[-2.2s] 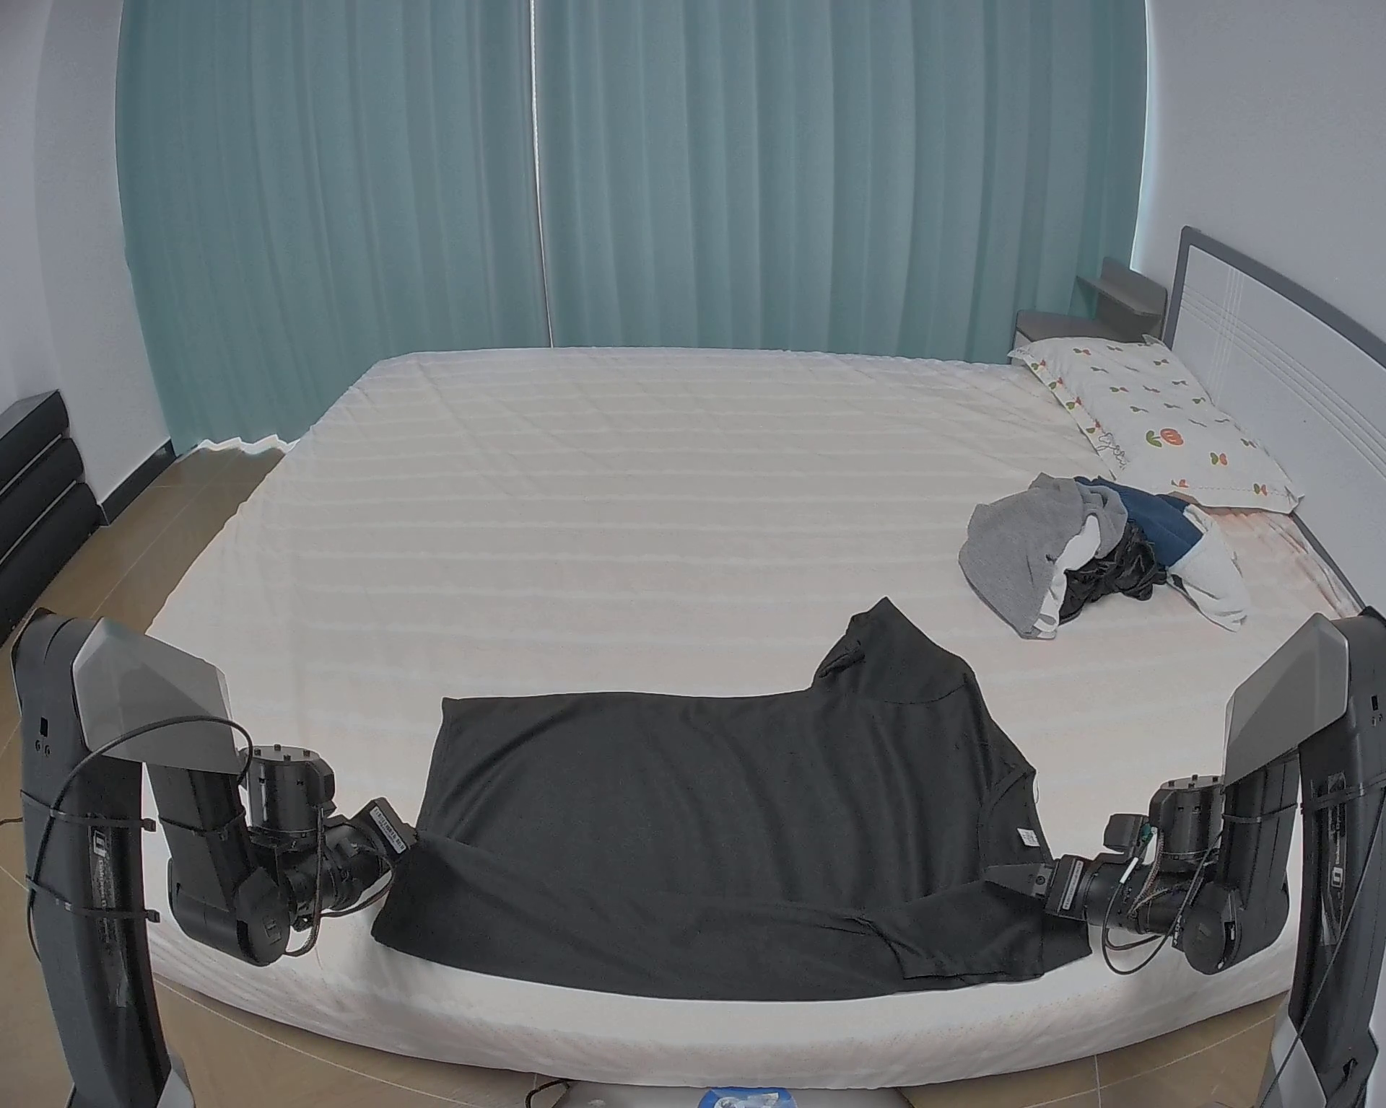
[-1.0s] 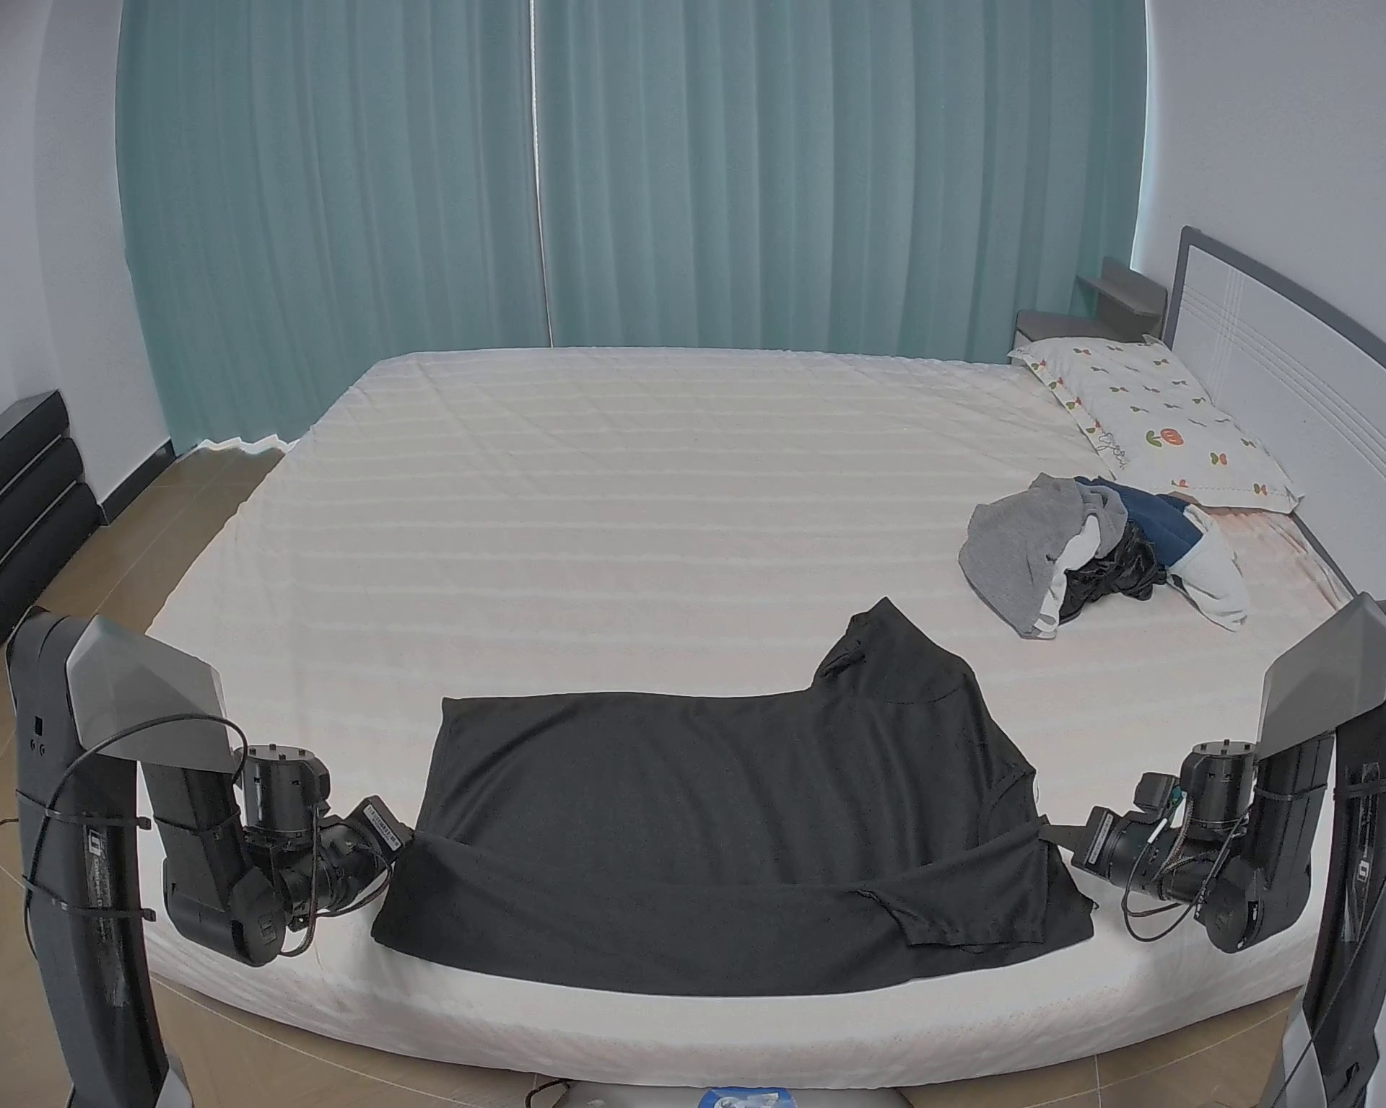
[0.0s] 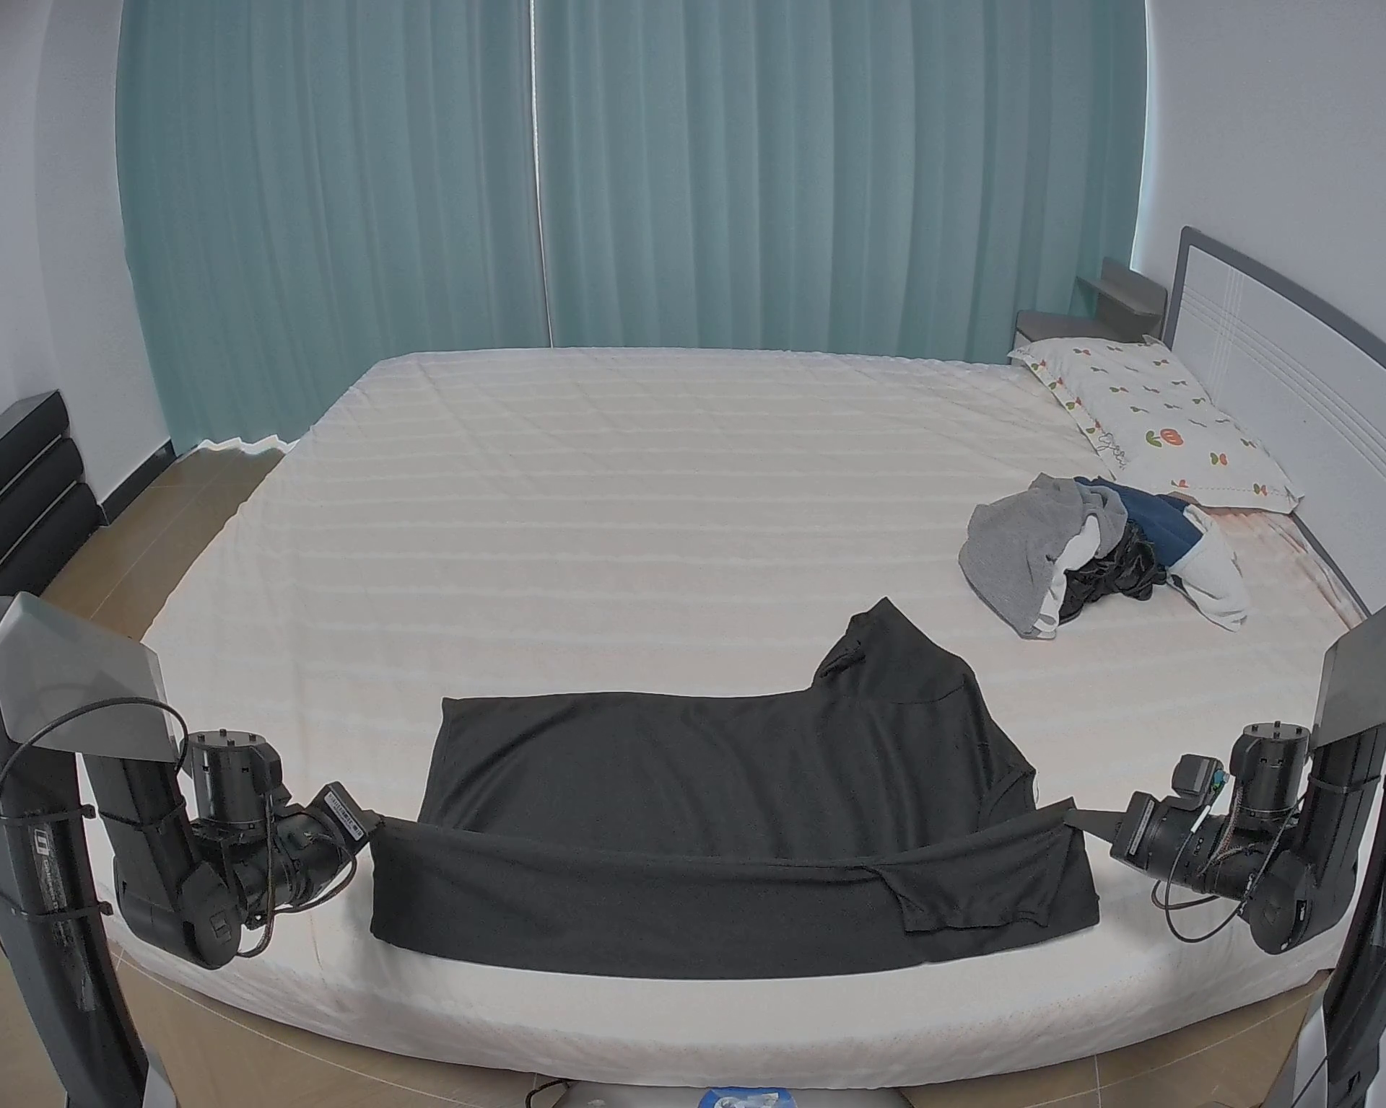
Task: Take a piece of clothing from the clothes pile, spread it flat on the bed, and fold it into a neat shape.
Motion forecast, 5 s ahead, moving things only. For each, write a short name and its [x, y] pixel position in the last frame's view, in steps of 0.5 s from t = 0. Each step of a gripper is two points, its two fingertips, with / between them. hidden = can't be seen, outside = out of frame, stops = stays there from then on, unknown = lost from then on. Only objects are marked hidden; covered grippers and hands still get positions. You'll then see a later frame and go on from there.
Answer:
robot's left gripper: [371, 818]/[374, 815] [381, 828]/[384, 824] [389, 838]/[392, 835] [368, 862]/[418, 816] [363, 856]/[419, 802] [363, 852]/[419, 798] [372, 764]/[425, 706] [403, 671]/[461, 621] [425, 707]/[483, 659] [454, 704]/[482, 680] [455, 685]/[458, 681]
robot's right gripper: [1074, 809]/[1076, 810] [1058, 799]/[1061, 801] [1042, 813]/[1045, 814] [1021, 814]/[1049, 828] [1027, 776]/[1067, 820] [1029, 767]/[1069, 812] [1024, 777]/[1064, 821] [1008, 801]/[1050, 844] [1000, 809]/[1044, 851] [999, 807]/[1043, 849] [992, 754]/[1039, 796]

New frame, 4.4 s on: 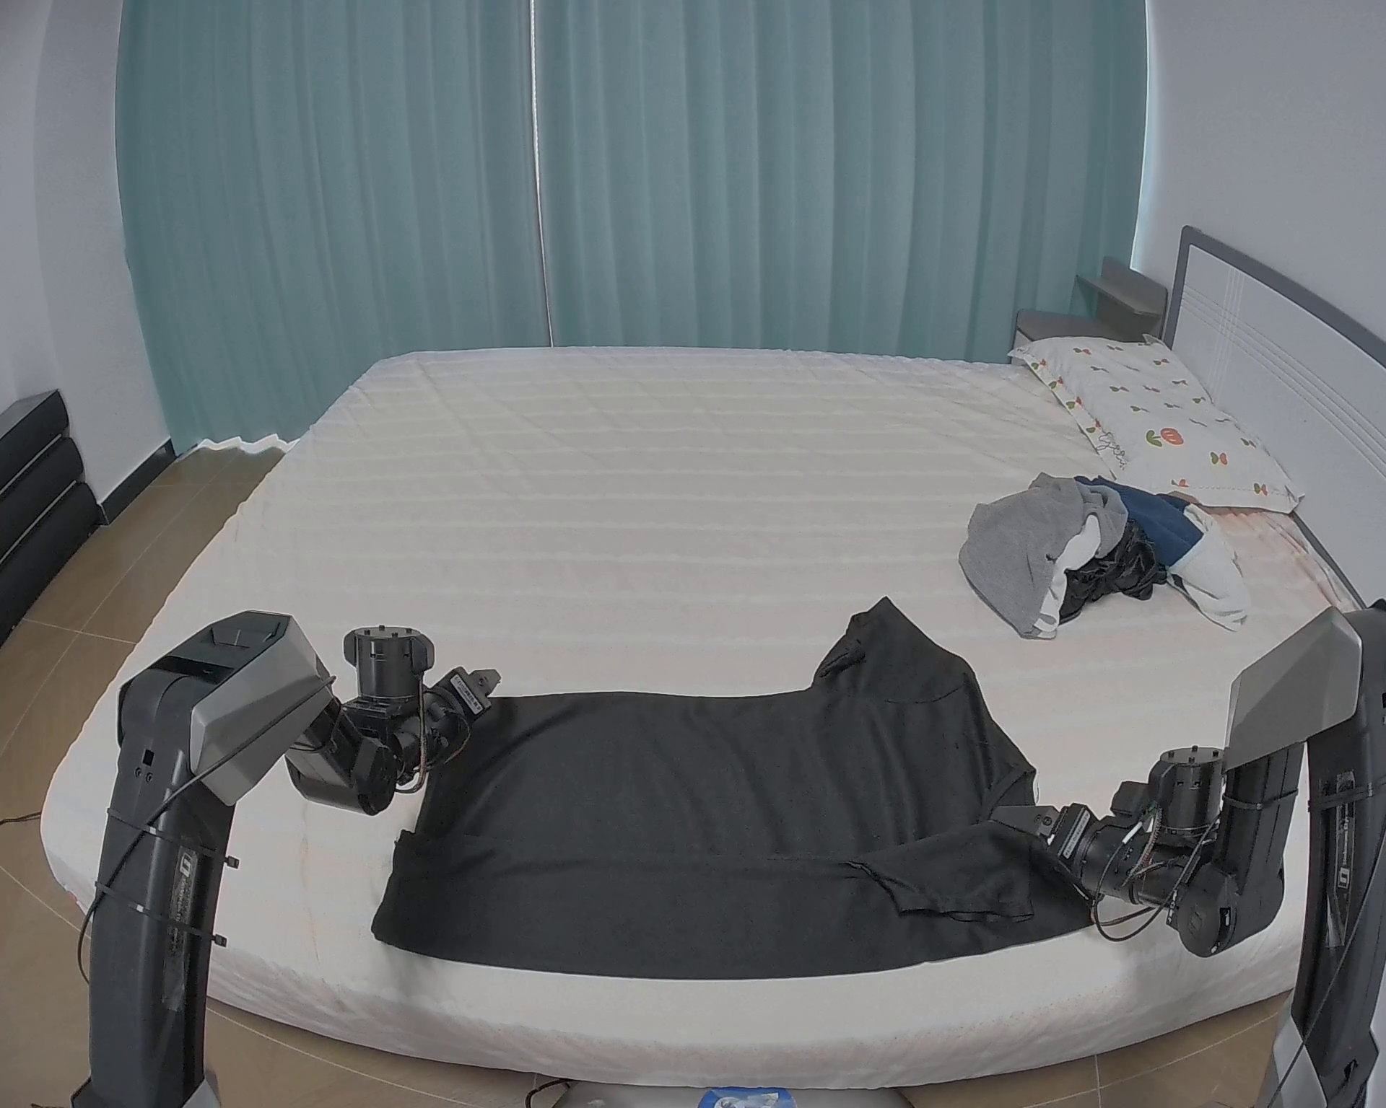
robot's left gripper: [446, 716]/[494, 676] [457, 684]/[460, 681] [452, 690]/[455, 686] [450, 695]/[454, 692] [450, 696]/[453, 693] [446, 691]/[449, 688] [417, 664]/[419, 660] [411, 666]/[414, 662] [418, 677]/[421, 674] [400, 694]/[403, 691] [406, 715]/[409, 712]
robot's right gripper: [999, 808]/[1043, 850] [997, 763]/[1043, 804] [968, 670]/[1025, 711] [934, 638]/[996, 673] [952, 652]/[981, 671] [983, 646]/[986, 648] [1001, 610]/[1004, 613] [1009, 625]/[1011, 628] [1009, 648]/[1011, 650] [1015, 677]/[1018, 679] [1019, 699]/[1022, 701]

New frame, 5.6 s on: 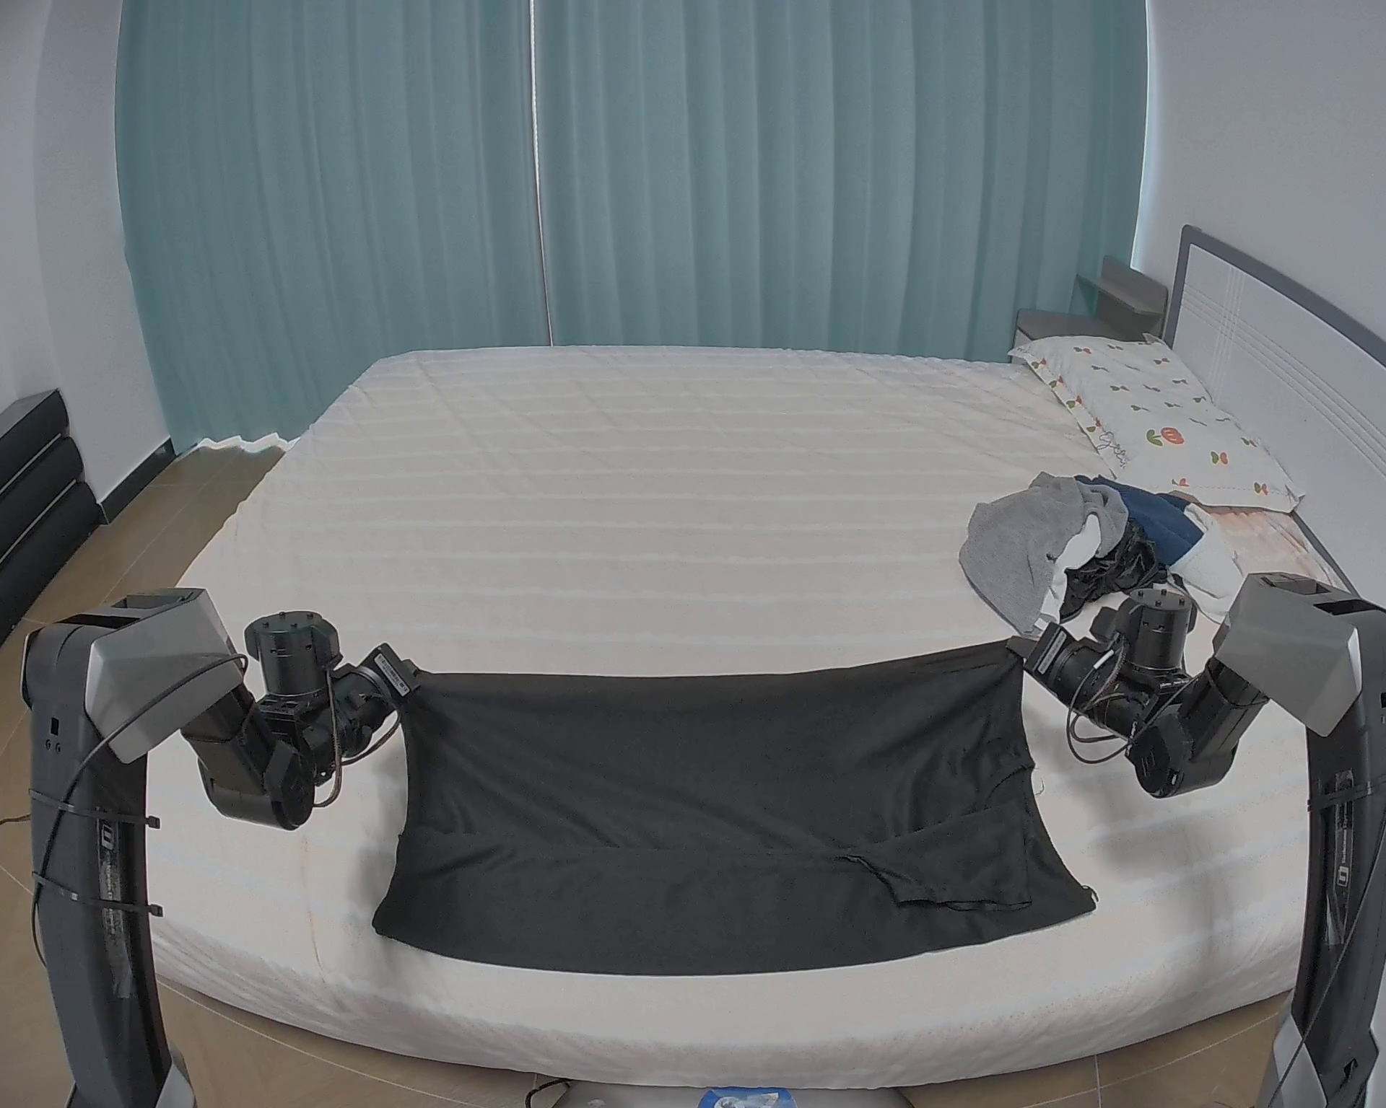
black T-shirt: [730, 814] [730, 811] [732, 827] [733, 843] [734, 854] stops
robot's left gripper: [406, 667]/[409, 664] [411, 670]/[414, 667] [411, 710]/[415, 708] [410, 762]/[413, 762] [412, 801]/[416, 801] [414, 809]/[418, 810] [381, 807]/[451, 813] [372, 787]/[432, 767] [410, 760]/[460, 708] stops
robot's right gripper: [1019, 635]/[1022, 637] [1024, 636]/[1026, 638] [1028, 680]/[1031, 682] [1037, 745]/[1040, 747] [1037, 788]/[1040, 788] [1034, 803]/[1037, 804] [1009, 791]/[1061, 803] [990, 757]/[1038, 780] [950, 757]/[999, 781] [946, 745]/[997, 770] [972, 766]/[975, 768]

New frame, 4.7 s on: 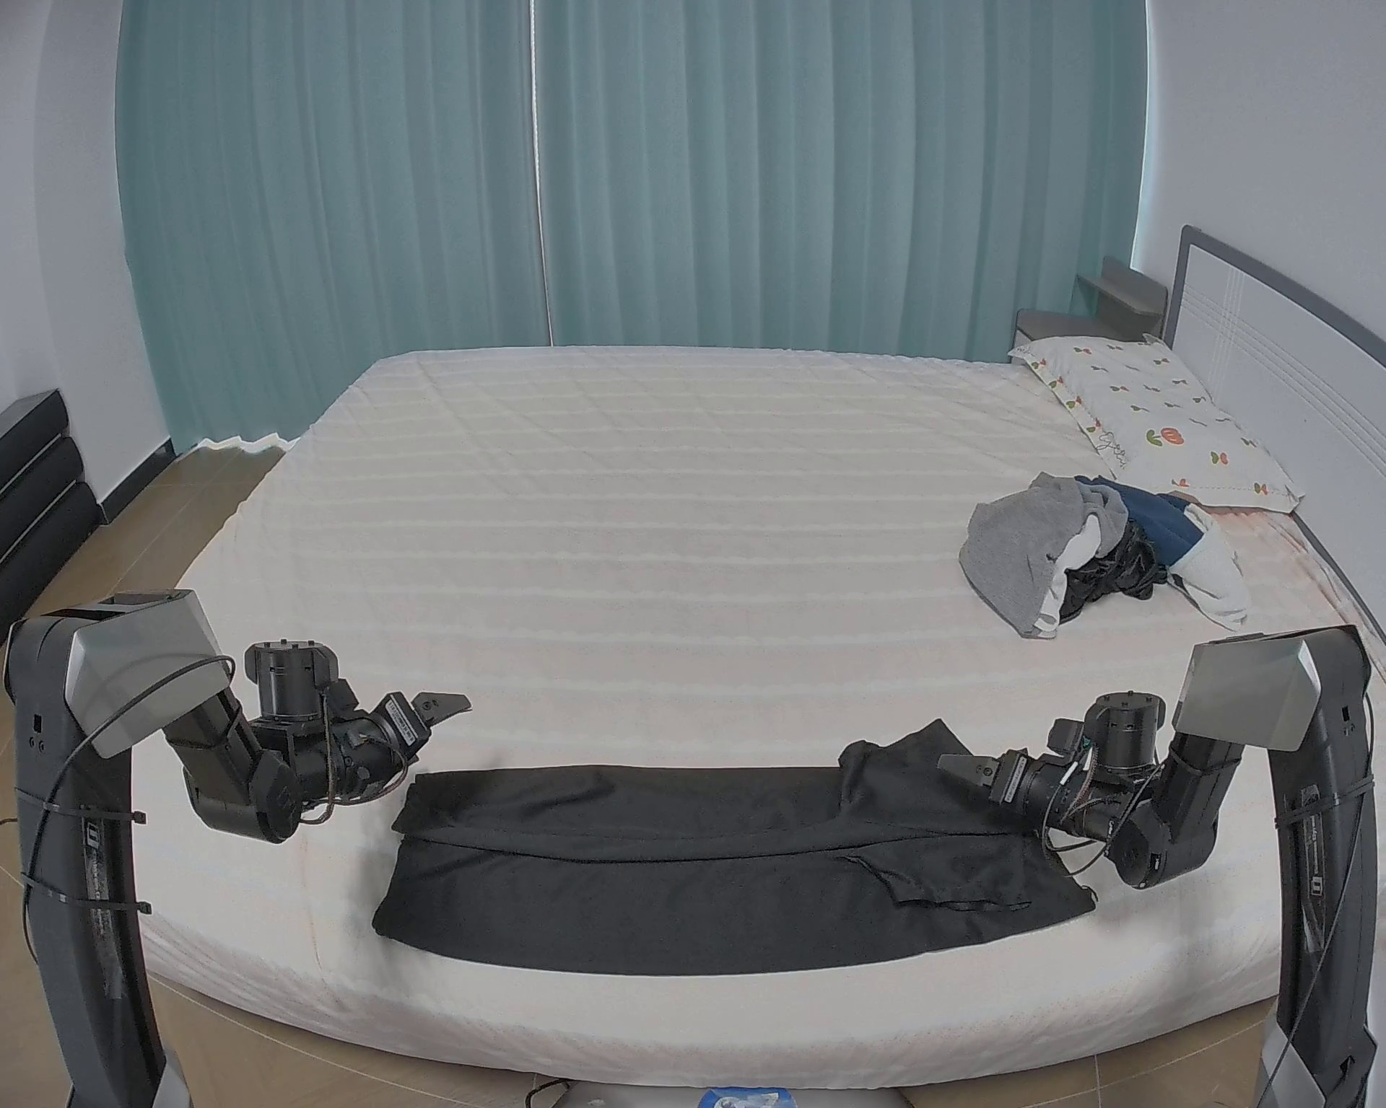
robot's right gripper: [947, 753]/[994, 774] [977, 770]/[979, 772] [998, 778]/[1001, 779] [1008, 800]/[1010, 801] [1008, 823]/[1010, 824] [992, 786]/[1033, 812] [978, 771]/[1021, 802] [988, 775]/[990, 776] [985, 748]/[987, 749] [987, 742]/[990, 743] [974, 733]/[1015, 758]

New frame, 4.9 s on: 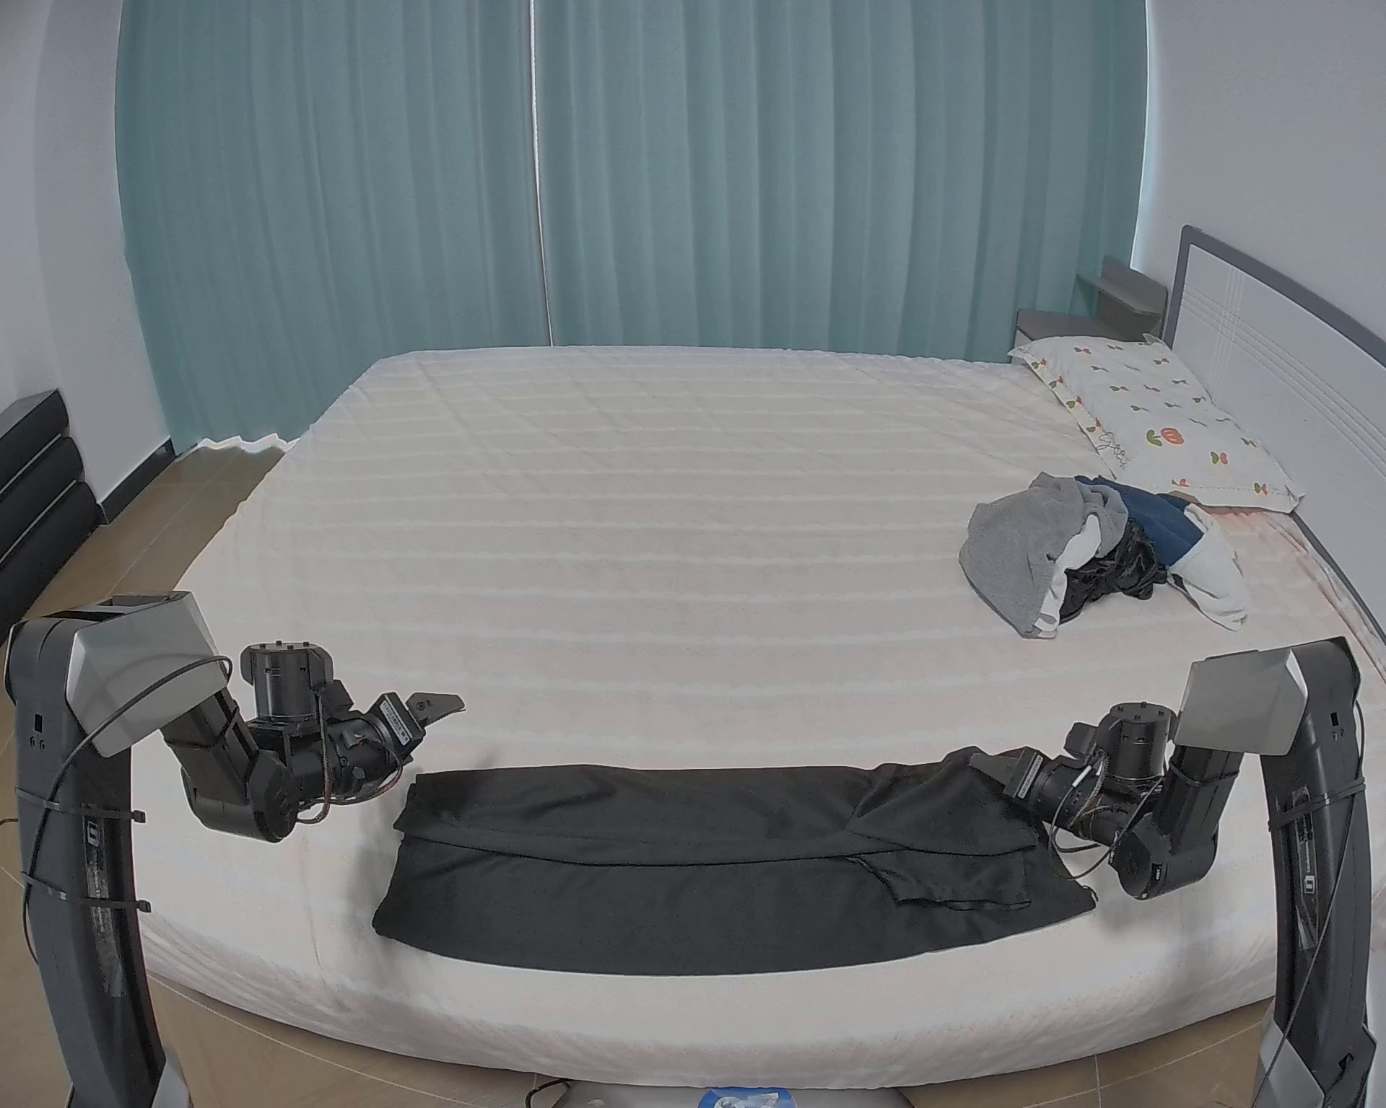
robot's left gripper: [409, 753]/[459, 702] [408, 753]/[458, 702] [409, 754]/[459, 703] [409, 755]/[459, 703] [410, 756]/[459, 704] [410, 755]/[459, 704] [404, 733]/[453, 681] [396, 777]/[445, 720] [410, 789]/[468, 743] [426, 782]/[455, 764] [410, 765]/[413, 762]
robot's right gripper: [978, 752]/[1000, 765] [953, 697]/[1006, 727] [852, 740]/[927, 751] [843, 756]/[889, 756] [864, 742]/[869, 742] [830, 713]/[910, 720] [934, 708]/[996, 754] [985, 731]/[1024, 794] [981, 767]/[1021, 827] stops

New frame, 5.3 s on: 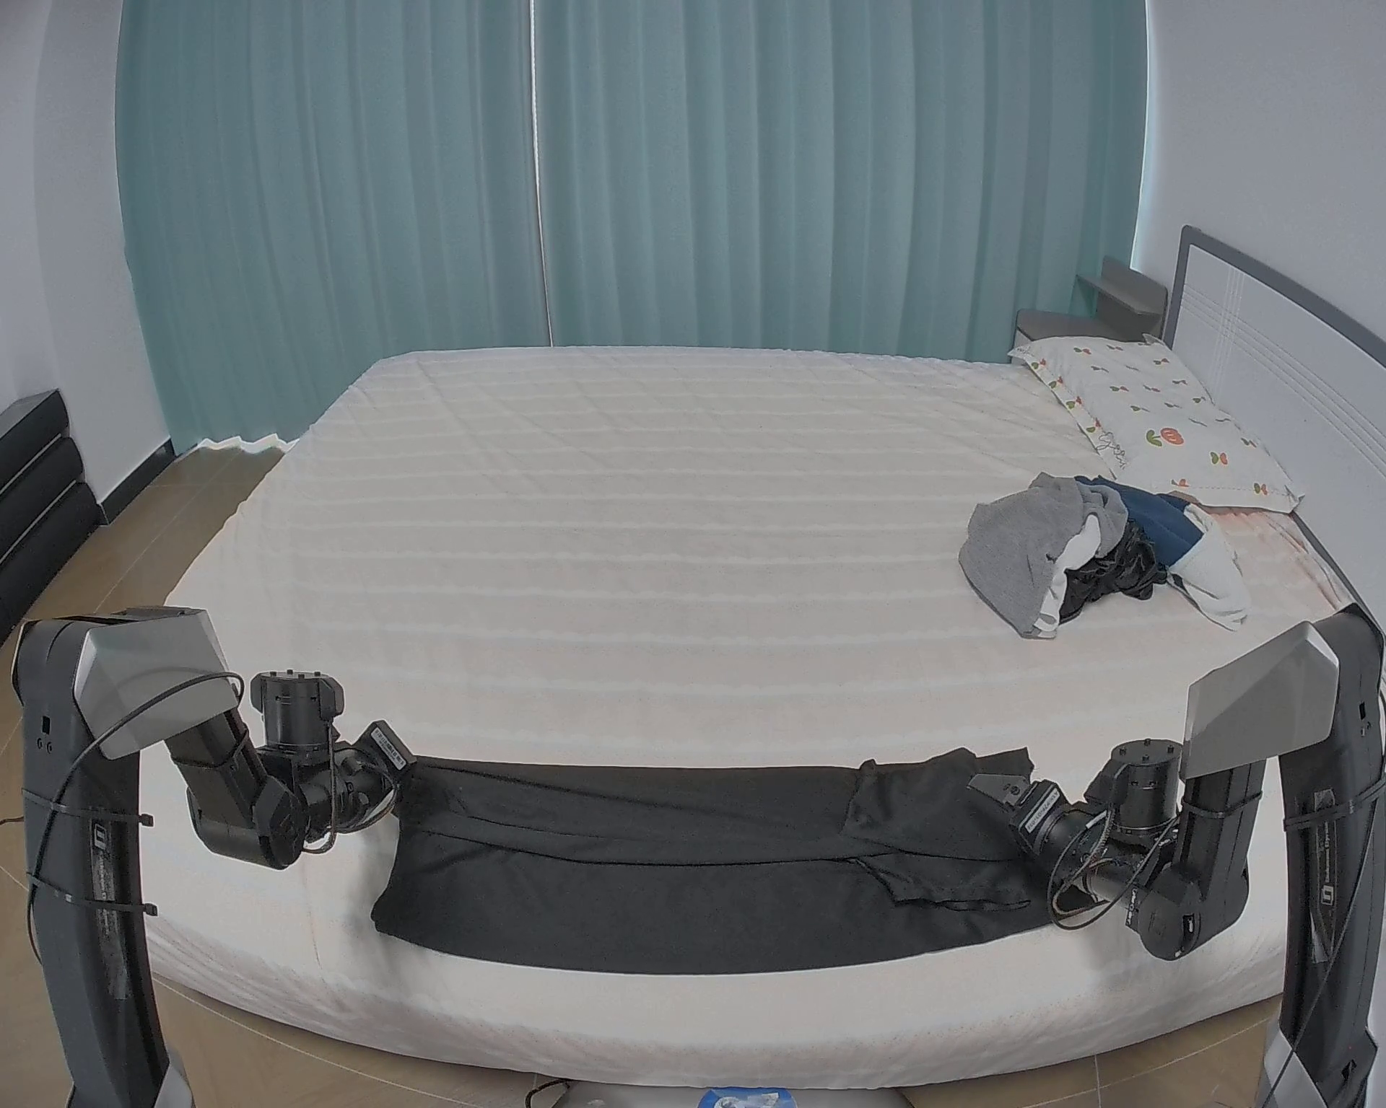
robot's left gripper: [404, 761]/[406, 757] [379, 784]/[425, 734] [379, 785]/[436, 730] [399, 795]/[452, 755] [402, 801]/[406, 799] [392, 819]/[395, 818] [390, 840]/[395, 839] [372, 846]/[412, 836] [364, 827]/[424, 784] [369, 788]/[417, 730] [371, 788]/[419, 730]
robot's right gripper: [979, 776]/[1021, 833] [978, 778]/[1020, 835] [977, 779]/[1020, 836] [977, 781]/[1020, 837] [976, 781]/[1020, 838] [976, 781]/[1020, 838] [978, 780]/[1022, 837] [986, 775]/[1029, 833] [998, 767]/[1040, 826] [1020, 763]/[1056, 823] [995, 787]/[1042, 833]

